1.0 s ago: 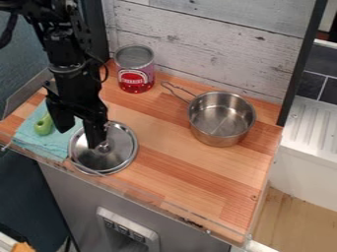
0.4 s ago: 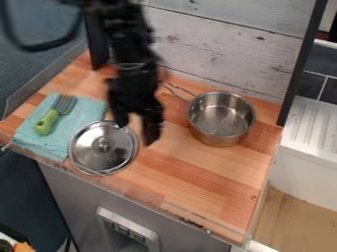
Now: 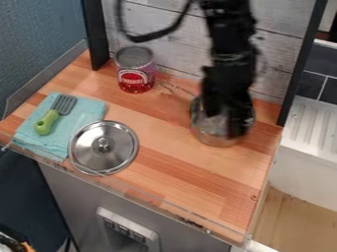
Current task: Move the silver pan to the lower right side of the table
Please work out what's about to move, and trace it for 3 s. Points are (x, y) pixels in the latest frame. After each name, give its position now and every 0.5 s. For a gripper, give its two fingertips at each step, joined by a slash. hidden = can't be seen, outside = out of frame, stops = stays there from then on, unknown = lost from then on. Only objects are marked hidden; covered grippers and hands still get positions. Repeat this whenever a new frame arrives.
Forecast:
silver pan: (219, 117) (219, 117) (222, 114) (210, 114) (199, 126) (190, 155) (184, 173)
black robot gripper: (212, 116)/(235, 137) (229, 132)/(247, 148) (233, 140)/(241, 149) (226, 137)/(233, 146) (219, 149)/(226, 158) (212, 183)/(218, 193) (207, 204)/(214, 214)

